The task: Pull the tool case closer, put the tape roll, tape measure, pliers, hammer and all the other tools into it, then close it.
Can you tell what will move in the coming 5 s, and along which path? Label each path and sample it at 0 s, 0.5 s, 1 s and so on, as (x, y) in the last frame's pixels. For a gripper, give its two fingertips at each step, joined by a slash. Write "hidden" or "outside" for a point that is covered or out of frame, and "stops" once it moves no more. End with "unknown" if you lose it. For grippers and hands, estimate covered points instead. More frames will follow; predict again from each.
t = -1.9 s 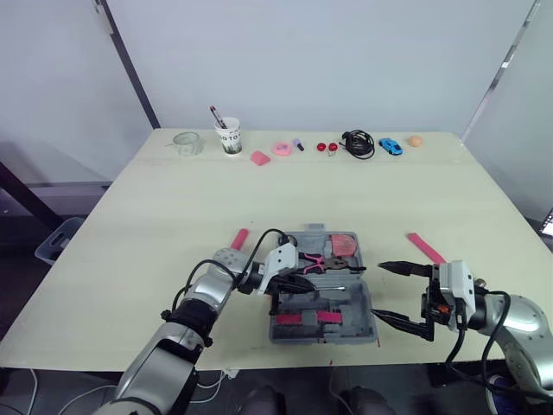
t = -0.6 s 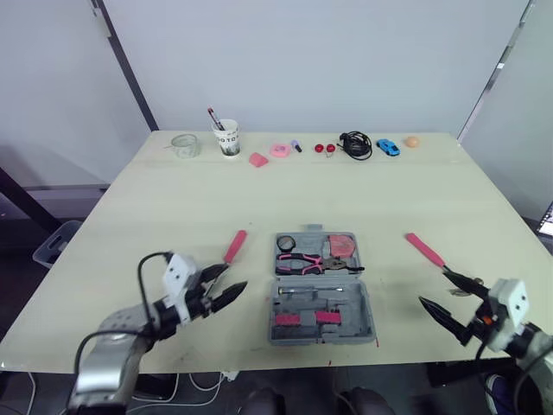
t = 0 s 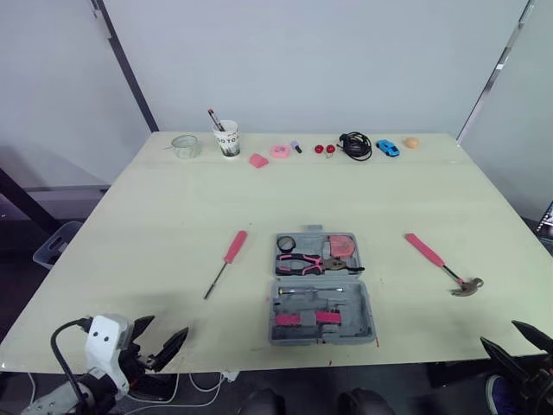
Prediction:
pink-handled claw hammer: (443, 264) (443, 264) (443, 264) (443, 264) (442, 263) (441, 263) (440, 265) (440, 266) (438, 268) (388, 259) (346, 279)
left gripper: (156, 316)/(188, 327) (186, 287)/(216, 302) (228, 260)/(250, 289) (262, 246)/(271, 289) (272, 246)/(277, 294) (282, 246)/(282, 300) (281, 246)/(281, 299) (282, 247)/(282, 301) (279, 246)/(278, 298) (266, 250)/(268, 298) (245, 253)/(247, 299)
right gripper: (512, 321)/(480, 337) (478, 288)/(452, 311) (452, 256)/(427, 280) (452, 256)/(425, 271) (453, 262)/(427, 274) (455, 268)/(429, 277) (449, 272)/(439, 277) (448, 275)/(441, 278) (446, 276)/(439, 279) (395, 263)/(392, 270) (360, 276)/(359, 284)

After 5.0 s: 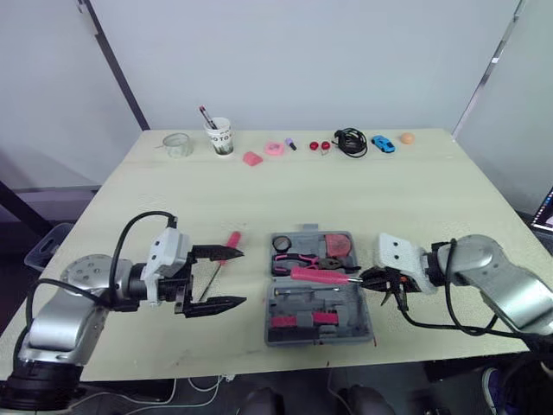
pink-handled claw hammer: (346, 279) (338, 298) (326, 303) (318, 305) stops
left gripper: (245, 253)/(247, 299) (235, 262)/(234, 307) (228, 271)/(224, 318) (228, 276)/(223, 323) (228, 277)/(222, 324) (229, 276)/(224, 323) (230, 276)/(226, 323) (220, 268)/(224, 308) (195, 260)/(215, 286) (166, 278)/(195, 294) (185, 268)/(215, 278)
right gripper: (360, 276)/(359, 284) (352, 291)/(352, 300) (338, 296)/(338, 305) (330, 298)/(330, 307) (325, 300)/(325, 309) (310, 296)/(313, 310) (307, 294)/(311, 306) (339, 278)/(339, 282) (404, 260)/(396, 266) (456, 283)/(430, 293) (428, 270)/(405, 295)

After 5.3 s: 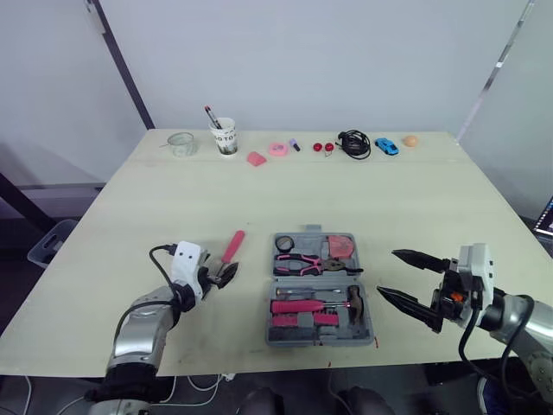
pink-handled screwdriver: (225, 261) (226, 261) (221, 277) (213, 308) (213, 312) (213, 313) (213, 314) (213, 314) (212, 316) (210, 322) (203, 329)
left gripper: (211, 254)/(239, 262) (225, 254)/(235, 257) (219, 271)/(230, 273) (209, 299)/(221, 299) (208, 303)/(221, 303) (203, 287)/(229, 295) (206, 277)/(221, 305) (217, 278)/(199, 313) (222, 284)/(191, 307) (219, 299)/(197, 310) (213, 314)/(198, 316)
right gripper: (391, 252)/(376, 287) (390, 255)/(375, 295) (389, 261)/(377, 302) (387, 278)/(384, 325) (386, 281)/(385, 333) (385, 282)/(384, 334) (381, 283)/(381, 335) (378, 281)/(377, 332) (378, 278)/(376, 328) stops

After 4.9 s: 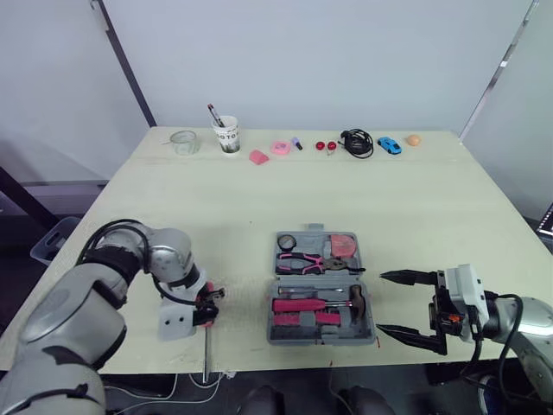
pink-handled screwdriver: (208, 326) (209, 317) (216, 302) (217, 298) (218, 296) (218, 296) (218, 296) (217, 290) (226, 279) (286, 298) (299, 317)
left gripper: (217, 311)/(202, 313) (215, 305)/(208, 312) (216, 294)/(220, 307) (216, 291)/(223, 298) (215, 287)/(226, 290) (212, 285)/(232, 287) (209, 282)/(238, 284) (215, 282)/(227, 282) (227, 272)/(236, 279) (284, 292)/(287, 306) (299, 312)/(301, 325)
right gripper: (378, 275)/(375, 325) (376, 274)/(373, 324) (373, 273)/(370, 323) (373, 270)/(369, 319) (373, 268)/(369, 316) (373, 268)/(369, 316) (372, 269)/(370, 317) (374, 270)/(371, 319) (377, 269)/(373, 316) (384, 269)/(379, 316) (389, 277)/(386, 324)

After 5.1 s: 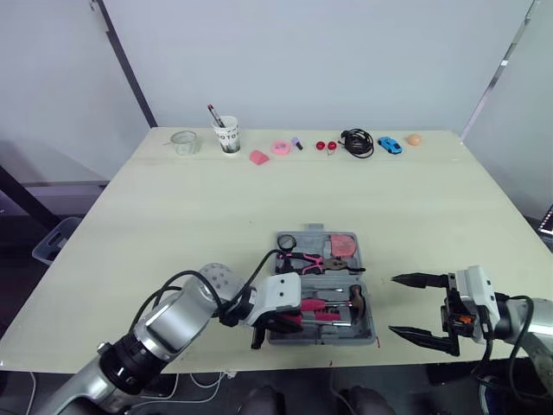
pink-handled screwdriver: (302, 321) (309, 326) (316, 329) (320, 329) stops
left gripper: (302, 316)/(303, 329) (309, 320)/(311, 333) (317, 324)/(319, 337) (322, 323)/(324, 336) (325, 320)/(326, 341) (325, 313)/(325, 339) (324, 309)/(323, 332) (325, 316)/(325, 329) (327, 323)/(328, 327) (301, 300)/(301, 303) (224, 299)/(241, 306)
right gripper: (391, 278)/(388, 326) (393, 287)/(392, 336) (394, 293)/(394, 343) (392, 291)/(391, 342) (392, 292)/(391, 342) (392, 292)/(390, 342) (391, 291)/(389, 340) (390, 290)/(388, 339) (390, 289)/(387, 337) (409, 276)/(394, 312) (444, 286)/(421, 312)

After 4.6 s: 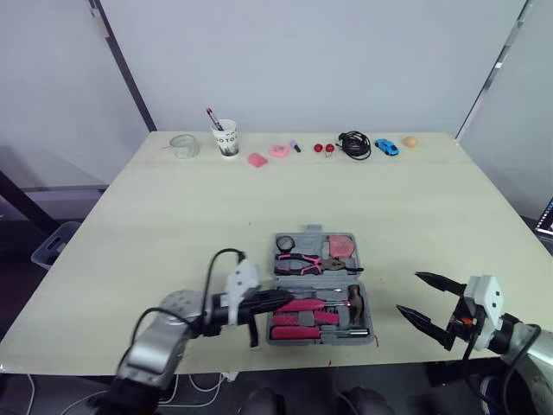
pink-handled claw hammer: (319, 305) (319, 305) (319, 305) (319, 305) (319, 305) (319, 305) (319, 305) (321, 305) (323, 310) (326, 318) (325, 320)
pink-handled screwdriver: (320, 333) (320, 333) (320, 333) (320, 333) (320, 333) (320, 333) (320, 333) (321, 333) (323, 339) (327, 349) (326, 351)
grey plastic tool case: (320, 290) (320, 290) (320, 290) (320, 290) (320, 290) (320, 290) (320, 290) (321, 290) (324, 294) (327, 302) (326, 303)
clear voltage tester pen: (310, 290) (310, 290) (310, 290) (310, 290) (310, 290) (310, 290) (310, 291) (312, 291) (314, 295) (316, 303) (316, 305)
left gripper: (295, 294)/(295, 297) (206, 300)/(227, 308) (169, 296)/(199, 311) (207, 284)/(227, 302) (240, 281)/(249, 290) (268, 279)/(268, 281) (275, 279)/(275, 282) (281, 278)/(280, 281) (283, 282)/(283, 284) (284, 290)/(283, 293) (284, 292)/(283, 294)
right gripper: (414, 273)/(396, 305) (452, 289)/(428, 313) (458, 290)/(433, 311) (420, 276)/(402, 297) (387, 277)/(379, 288) (360, 278)/(360, 281) (358, 278)/(358, 281) (357, 278)/(358, 281) (360, 283)/(360, 285) (363, 290)/(363, 292) (367, 290)/(367, 292)

